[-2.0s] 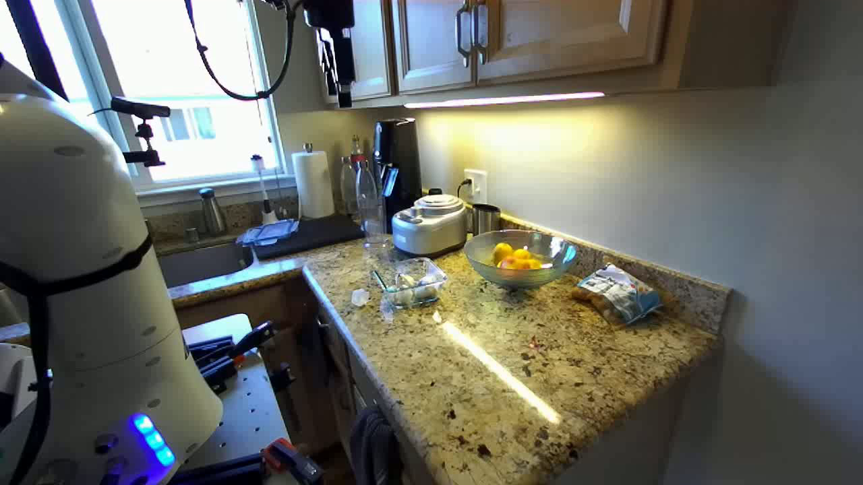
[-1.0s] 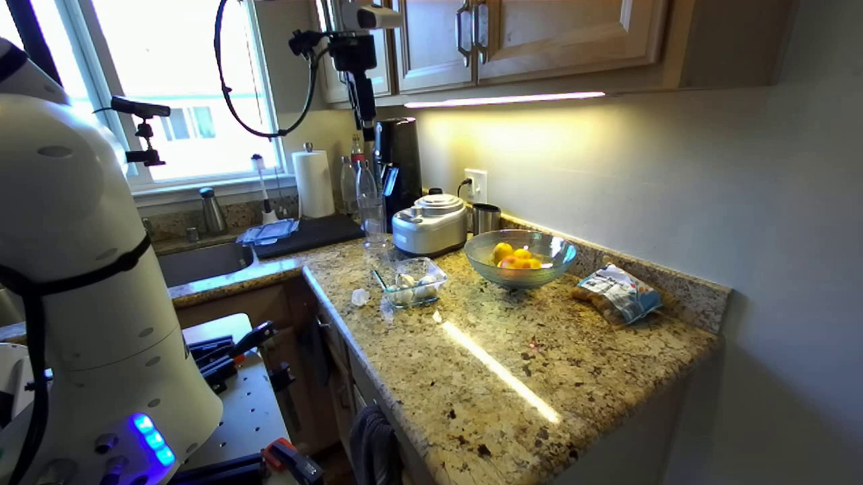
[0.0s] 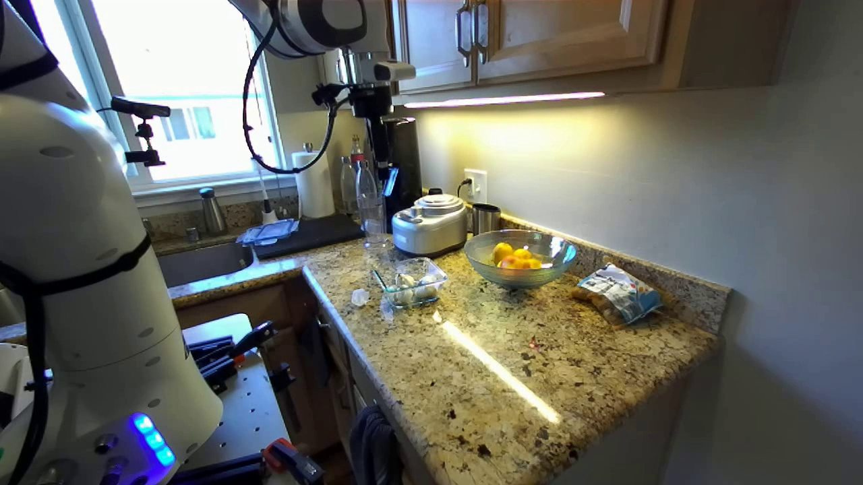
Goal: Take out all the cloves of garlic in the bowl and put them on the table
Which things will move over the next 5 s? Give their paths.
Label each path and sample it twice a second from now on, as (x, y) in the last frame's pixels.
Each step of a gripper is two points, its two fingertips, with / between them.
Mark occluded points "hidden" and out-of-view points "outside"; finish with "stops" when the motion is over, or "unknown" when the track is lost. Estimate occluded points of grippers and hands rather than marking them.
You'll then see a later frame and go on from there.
gripper: (386, 178)/(380, 169) (388, 204)/(380, 194) (399, 240)/(390, 228) (406, 242)/(397, 231) (405, 249)/(397, 238) (405, 265)/(399, 253) (412, 272)/(407, 260) (418, 282)/(414, 271) (425, 284)/(421, 275) (427, 289)/(423, 281) (428, 291)/(425, 285)

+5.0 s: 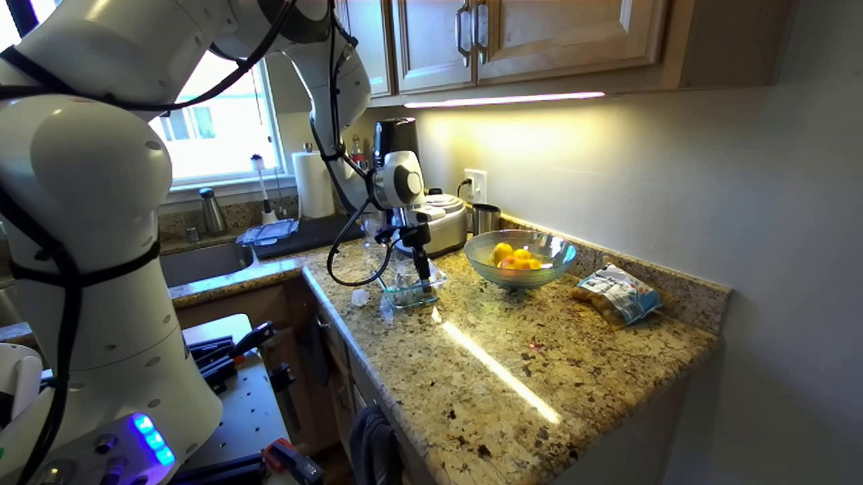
white garlic bulb: (425, 286) (423, 286) (422, 282) (422, 282) (421, 283) (421, 283) (421, 283) (421, 284) (423, 283) (433, 273) (442, 263)
gripper: (428, 291)/(425, 285) (428, 289)/(426, 285) (436, 270)/(435, 266) (433, 259)/(431, 253) (424, 270)/(420, 258) (423, 283)/(419, 271) (423, 286)/(418, 274) (424, 291)/(419, 279) (425, 292)/(421, 284) (426, 277)/(422, 268) (435, 257)/(432, 249)

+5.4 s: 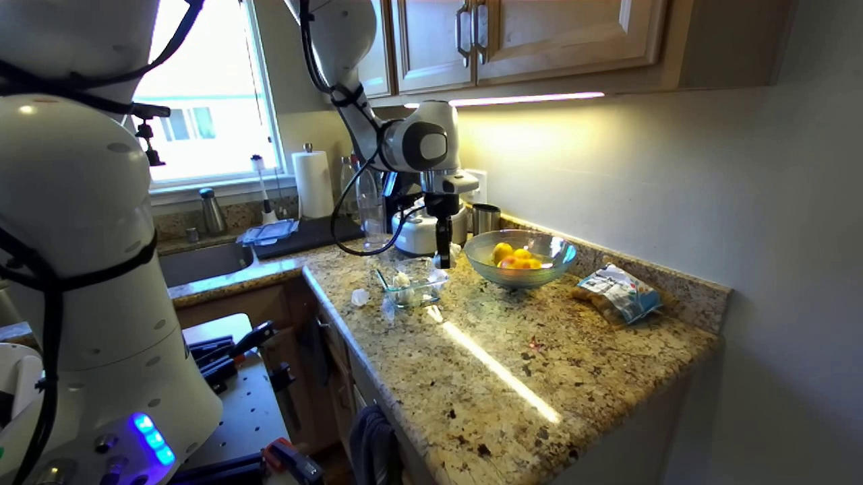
white garlic bulb: (449, 255) (456, 279) (461, 297) (464, 305) (463, 312) stops
gripper: (447, 266)/(447, 257) (454, 290)/(460, 279) (459, 309)/(467, 298) (462, 309)/(471, 295) (461, 289)/(468, 273) (438, 256)/(438, 240) (413, 252)/(405, 239) (413, 267)/(399, 255) (413, 276)/(394, 266) (416, 280)/(395, 271) (415, 285)/(394, 276)

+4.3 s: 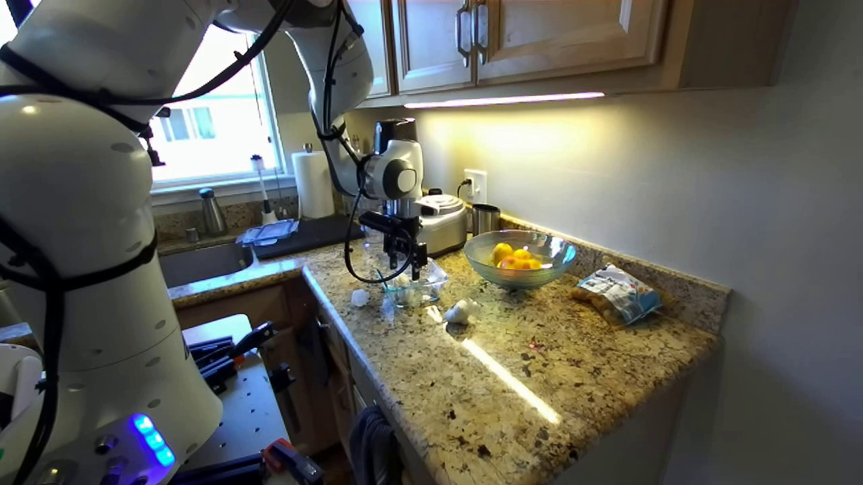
white garlic bulb: (401, 280) (401, 280) (402, 281) (403, 281) (407, 271) (412, 258) (429, 265) (446, 273) (461, 282) (461, 289) (472, 300)
gripper: (416, 278)/(395, 269) (415, 282)/(394, 273) (415, 288)/(396, 280) (412, 283)/(401, 279) (412, 281)/(403, 278) (422, 261)/(413, 258) (450, 249)/(442, 246) (474, 263)/(470, 258) (472, 285)/(470, 279) (473, 294)/(471, 288) (476, 282)/(472, 273)

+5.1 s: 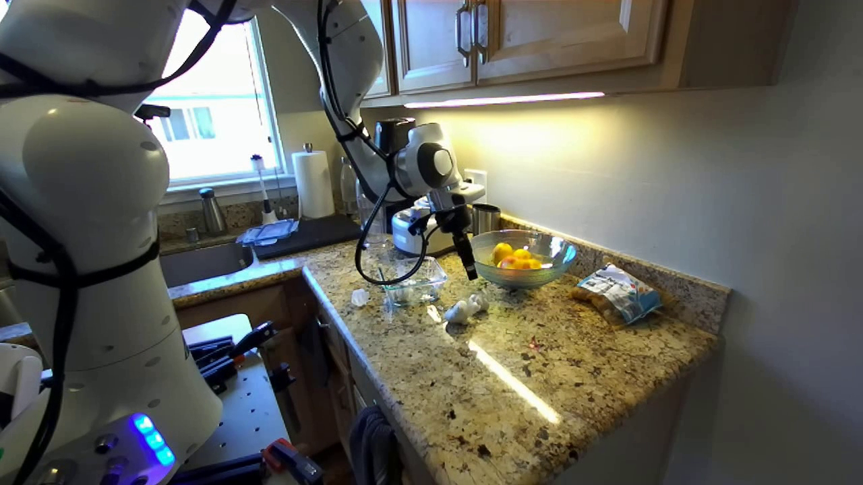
small garlic piece: (399, 292) (399, 292) (399, 292) (399, 292) (399, 292) (399, 292) (399, 292) (399, 292) (400, 292) (401, 290) (413, 277)
gripper: (474, 277)/(469, 266) (445, 256)/(437, 245) (418, 251)/(408, 238) (412, 263)/(405, 250) (404, 276)/(400, 263) (402, 283)/(398, 270) (401, 290)/(397, 277) (398, 296)/(395, 284) (400, 297)/(397, 285) (399, 296)/(398, 291) (403, 288)/(401, 283)

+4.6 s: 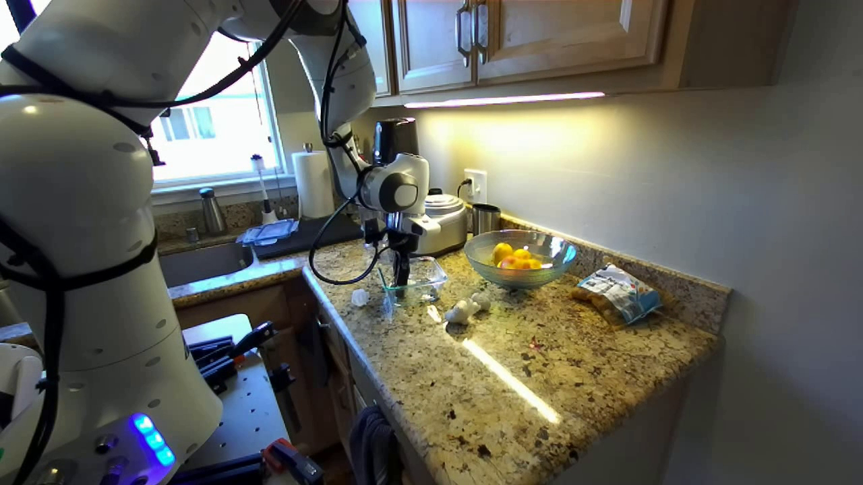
small garlic piece: (402, 290) (416, 274) (430, 258) (444, 246) (441, 270) (439, 292) (439, 301) stops
gripper: (400, 296)/(398, 291) (405, 283)/(403, 277) (419, 253)/(418, 247) (439, 255)/(440, 249) (441, 282)/(444, 276) (438, 302)/(441, 296) (434, 311)/(438, 305) (437, 302)/(446, 289) (440, 268)/(449, 251) (424, 252)/(429, 236) (417, 263)/(418, 246)

